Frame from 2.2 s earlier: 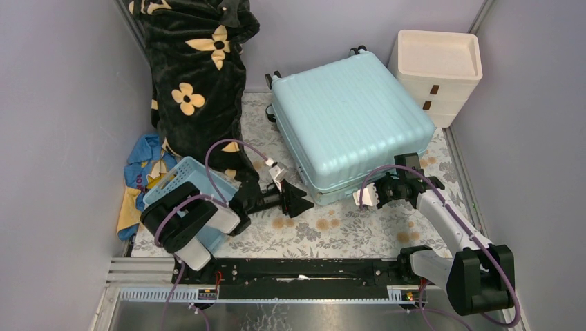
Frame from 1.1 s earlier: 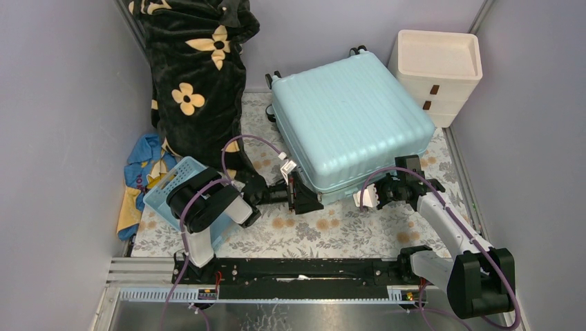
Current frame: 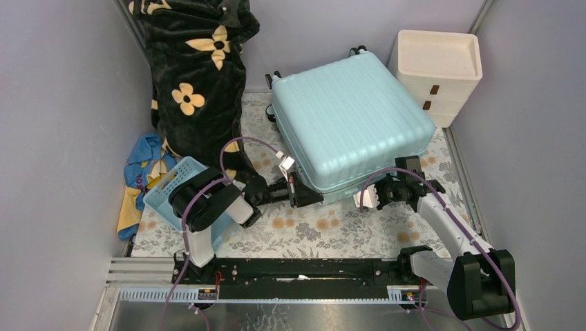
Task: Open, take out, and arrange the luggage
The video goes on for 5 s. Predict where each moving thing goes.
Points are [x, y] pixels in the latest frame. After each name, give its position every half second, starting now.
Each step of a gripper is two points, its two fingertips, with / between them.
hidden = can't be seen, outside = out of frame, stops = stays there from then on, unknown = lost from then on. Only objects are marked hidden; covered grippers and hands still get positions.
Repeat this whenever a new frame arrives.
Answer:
light blue suitcase: [349, 125] [349, 125] [349, 125] [349, 125] [349, 125] [349, 125] [349, 125] [349, 125] [352, 130] [361, 144] [365, 149]
robot's left gripper: [323, 194]/[323, 194] [314, 192]/[314, 192] [303, 179]/[303, 179] [288, 156]/[288, 156] [275, 132]/[275, 132] [267, 116]/[267, 116] [266, 111]/[266, 111] [254, 107]/[262, 106] [234, 98]/[251, 96] [235, 119]/[256, 119] [252, 116]/[267, 111]
robot's right gripper: [369, 188]/[369, 187] [369, 188]/[369, 188] [368, 188]/[368, 188] [368, 188]/[368, 188] [368, 188]/[368, 188] [368, 188]/[368, 188] [368, 188]/[368, 188] [368, 188]/[368, 188] [370, 193]/[370, 193] [380, 210]/[380, 210] [386, 217]/[386, 217]

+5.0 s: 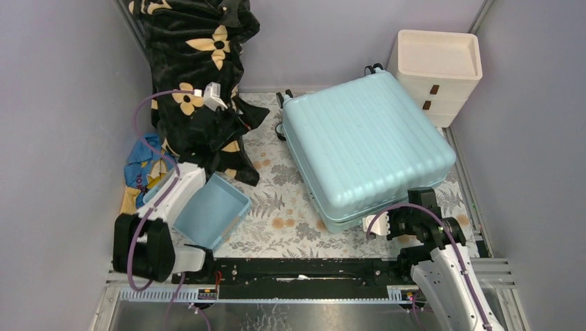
light blue suitcase: [365, 149] [365, 149] [365, 149] [363, 151] [353, 153] [334, 150] [330, 146] [333, 146] [337, 146] [355, 147] [369, 148]
robot's left gripper: [254, 115]/[268, 109] [269, 106]/[279, 91] [277, 99]/[280, 86] [274, 102]/[276, 92] [260, 116]/[263, 106] [238, 133]/[242, 123] [239, 137]/[242, 128] [240, 146]/[244, 137] [249, 151]/[254, 144] [270, 164]/[276, 158] [291, 180]/[297, 177]
robot's right gripper: [386, 217]/[386, 216] [390, 233]/[391, 216] [389, 224]/[392, 214] [396, 204]/[397, 203] [404, 195]/[405, 194] [398, 173]/[399, 172] [407, 143]/[415, 140] [407, 142]/[413, 141] [413, 125]/[419, 124] [404, 125]/[428, 109] [352, 163]/[359, 138]

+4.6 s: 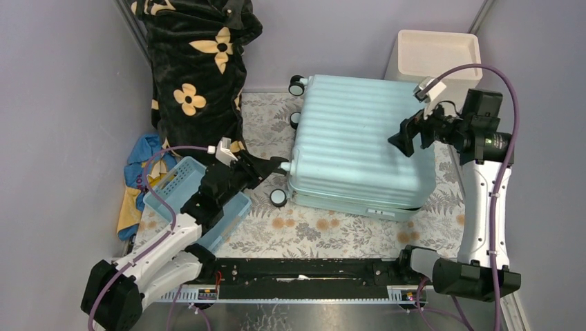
light blue suitcase: [360, 147] [373, 149] [379, 149] stops
robot's left gripper: [275, 169]/[281, 164] [297, 184]/[303, 181] [270, 178]/[290, 182] [259, 191]/[277, 199] [283, 203]/[294, 217] [295, 212]/[302, 227] [303, 211]/[309, 222] [309, 207]/[318, 218] [314, 206]/[320, 211] [319, 207]/[321, 209] [320, 207]/[320, 207]
robot's right gripper: [389, 138]/[409, 119] [343, 171]/[346, 145] [315, 190]/[310, 161] [299, 197]/[294, 169] [298, 193]/[296, 173] [297, 191]/[296, 176] stops

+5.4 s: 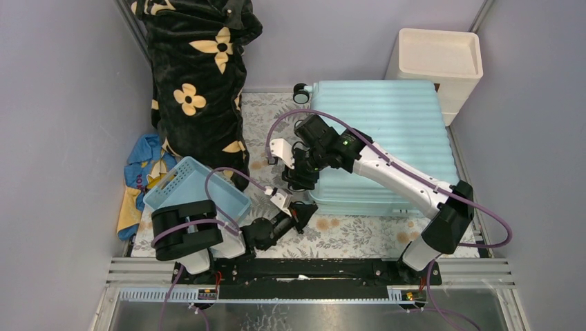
light blue suitcase: [380, 149] [380, 149] [381, 150] [384, 153] [388, 155] stops
robot's left gripper: [316, 205]/[316, 205] [306, 197]/[306, 197] [303, 190]/[303, 190] [307, 181]/[307, 181] [306, 169]/[306, 169] [290, 149]/[290, 149] [288, 153]/[295, 153] [291, 168]/[300, 178] [310, 162]/[317, 173] [313, 160]/[317, 165] [315, 161]/[315, 161]
robot's right gripper: [294, 187]/[295, 173] [296, 187]/[296, 173] [303, 195]/[301, 181] [316, 207]/[312, 193] [329, 217]/[323, 203] [338, 224]/[330, 210] [340, 226]/[332, 212] [337, 223]/[329, 210] stops

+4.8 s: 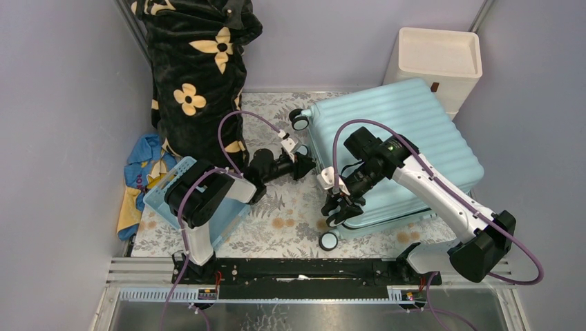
robot's left gripper: [313, 159]/[316, 162] [315, 162]/[315, 162] [310, 152]/[310, 152] [306, 138]/[306, 138] [306, 132]/[306, 132] [268, 127]/[279, 125] [270, 105]/[282, 107] [299, 85]/[309, 88] [309, 89]/[318, 92] [306, 110]/[312, 111] [297, 113]/[304, 115]
robot's right gripper: [334, 221]/[325, 208] [334, 221]/[325, 208] [334, 223]/[326, 210] [334, 224]/[326, 211] [332, 221]/[324, 207] [341, 227]/[326, 200] [365, 174]/[373, 146] [421, 103]/[444, 106] [424, 100]/[445, 105] [426, 103]/[443, 105] [422, 105]/[439, 104]

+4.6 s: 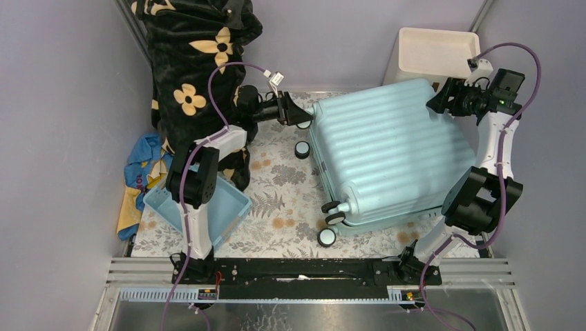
light blue suitcase: [391, 157] [389, 157] [387, 157] [368, 159] [355, 157] [349, 155] [343, 149] [345, 148] [355, 148] stops
robot's left gripper: [304, 112]/[310, 114] [297, 113]/[303, 116] [295, 118]/[300, 119] [272, 134]/[278, 133] [259, 140]/[267, 139] [255, 141]/[262, 140] [253, 145]/[260, 144] [260, 151]/[267, 150] [279, 157]/[287, 157] stops
robot's right gripper: [426, 104]/[442, 105] [420, 105]/[437, 104] [417, 105]/[434, 104] [394, 115]/[413, 108] [432, 154]/[447, 150] [419, 171]/[424, 171] [418, 134]/[423, 134] [412, 133]/[423, 130] [414, 159]/[429, 156] [423, 164]/[437, 168] [417, 162]/[424, 166]

